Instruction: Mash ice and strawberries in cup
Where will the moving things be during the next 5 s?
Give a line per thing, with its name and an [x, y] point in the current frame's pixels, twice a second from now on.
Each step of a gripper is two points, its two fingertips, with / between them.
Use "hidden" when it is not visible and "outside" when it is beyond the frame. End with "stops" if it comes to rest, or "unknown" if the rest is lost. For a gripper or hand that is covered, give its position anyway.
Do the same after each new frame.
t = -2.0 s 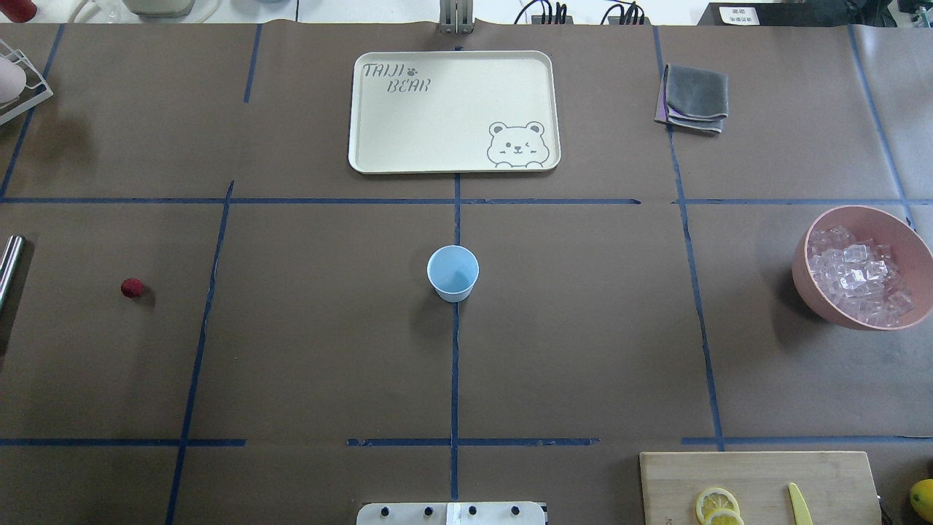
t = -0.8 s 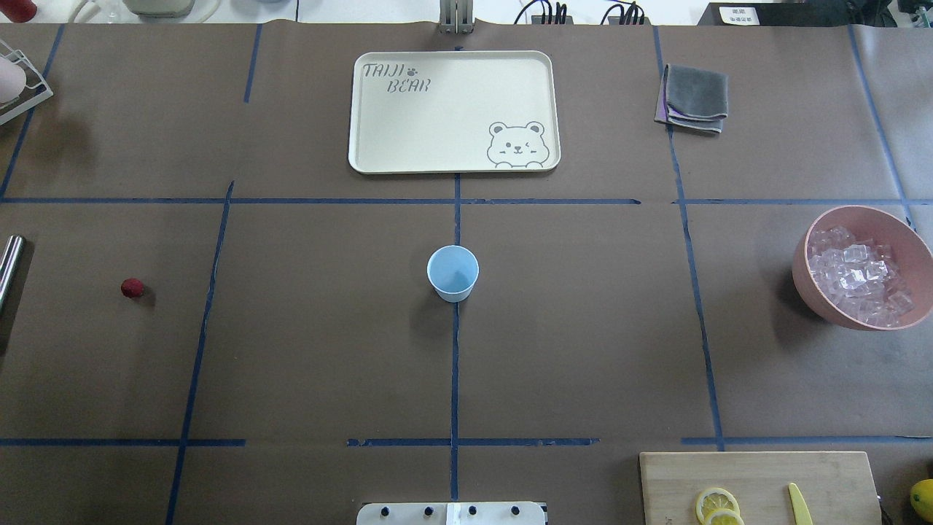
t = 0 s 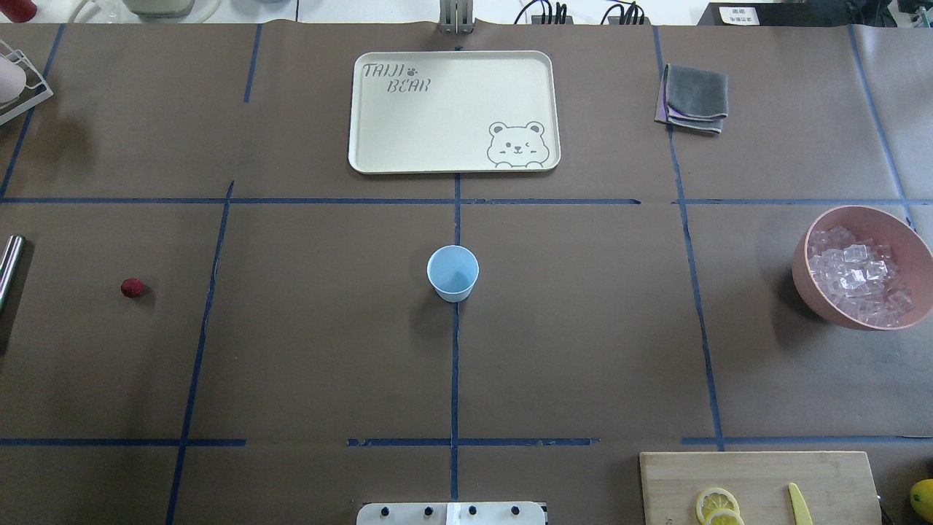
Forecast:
robot's right gripper: outside outside [893, 196]/outside [858, 215]/[912, 216] [843, 245]/[885, 245] [853, 269]/[891, 269] [841, 275]/[878, 275] [837, 278]/[873, 277] [838, 281]/[873, 281] stops

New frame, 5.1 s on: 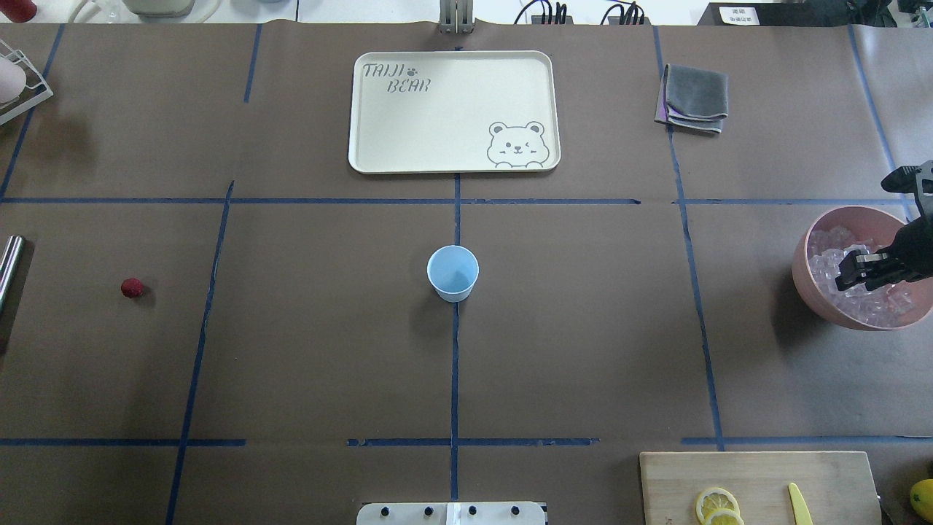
clear ice cube: [841, 283] [842, 281] [845, 268] [796, 247] [689, 227] [572, 248] [482, 271] [444, 277] [446, 276] [451, 277] [455, 281]
robot's right gripper: [838, 284]/[866, 284] [843, 282]/[856, 282] [853, 272]/[866, 271] [819, 232]/[832, 231] [699, 214]/[713, 212] [560, 245]/[575, 244] [460, 274]/[474, 273] [436, 275]/[450, 274] [437, 270]/[451, 270] [432, 267]/[462, 266] [425, 264]/[469, 262]

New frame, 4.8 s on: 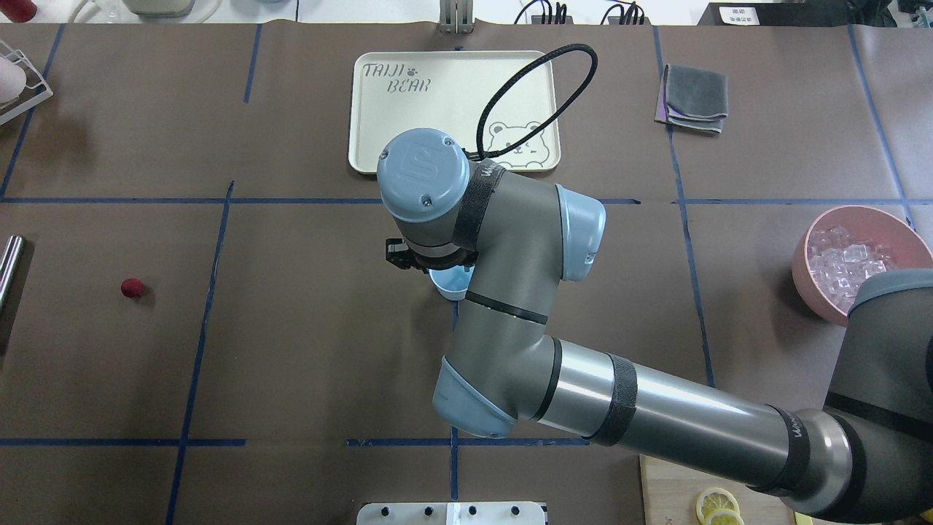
robot's right gripper: [430, 266]/[464, 265] [423, 248]/[476, 247] [497, 209]/[563, 209] [657, 207]/[725, 196] [770, 214]/[839, 199] [844, 221]/[908, 207] [864, 232]/[923, 219] [865, 241]/[918, 230] [855, 259]/[904, 248] [864, 269]/[904, 260] [860, 277]/[895, 268]

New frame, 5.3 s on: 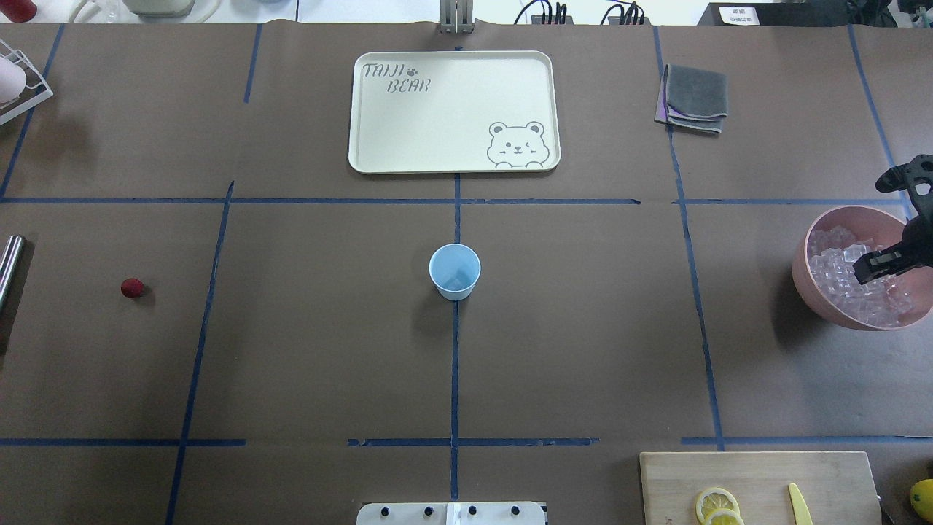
clear ice cube: [860, 280] [860, 280] [860, 280] [862, 280] [875, 281] [869, 277] [777, 250] [686, 222] [578, 241] [470, 260] [441, 267]
robot's right gripper: [860, 278]/[894, 269] [860, 278]/[893, 270] [861, 279]/[893, 270] [864, 280]/[893, 272] [873, 277]/[887, 274] [897, 282]/[912, 278] [847, 235]/[863, 231] [683, 219]/[699, 217] [502, 251]/[518, 251] [436, 261]/[451, 262] [439, 266]/[453, 266]

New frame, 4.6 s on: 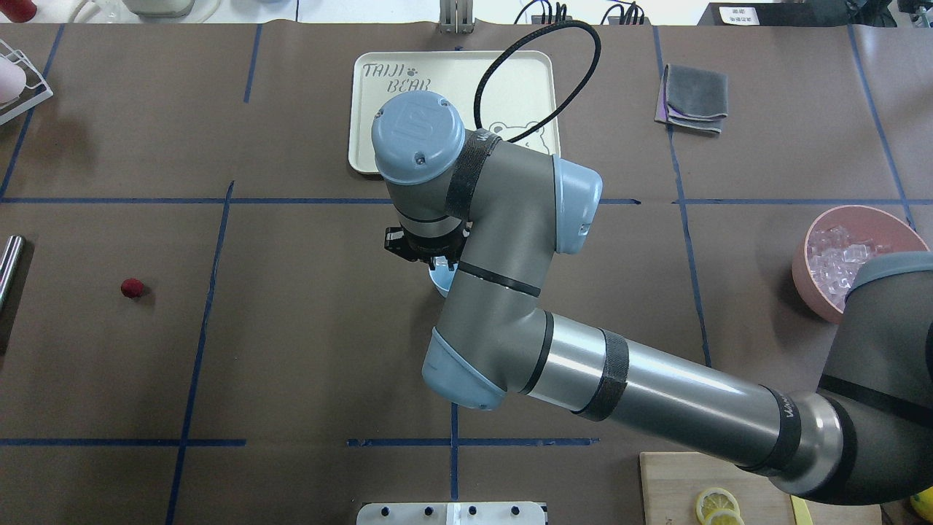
clear ice cube: [440, 265] [441, 267] [452, 273] stops
robot's right gripper: [436, 263]/[450, 264] [439, 267]/[453, 267] [433, 268]/[469, 269] [427, 258]/[483, 260] [512, 226]/[579, 228] [653, 210]/[722, 201] [734, 216]/[801, 204] [822, 208]/[884, 193] [832, 214]/[890, 200] [840, 225]/[894, 214] [845, 239]/[891, 231]

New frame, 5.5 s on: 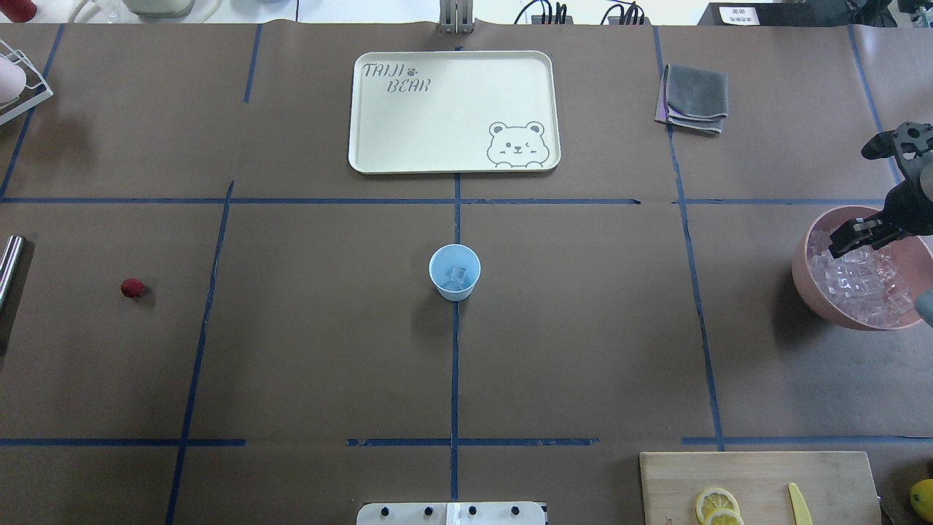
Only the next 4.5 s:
clear ice cube: [843, 258] [843, 258] [843, 258] [843, 258] [844, 258] [847, 255] [858, 250] [839, 228] [740, 213] [624, 220]
robot's right gripper: [833, 252]/[872, 244] [841, 261]/[878, 254] [841, 260]/[875, 253] [842, 257]/[875, 250] [844, 255]/[875, 248] [852, 253]/[865, 250] [859, 248]/[872, 246] [865, 230]/[880, 227] [735, 202]/[750, 200] [572, 228]/[588, 228]

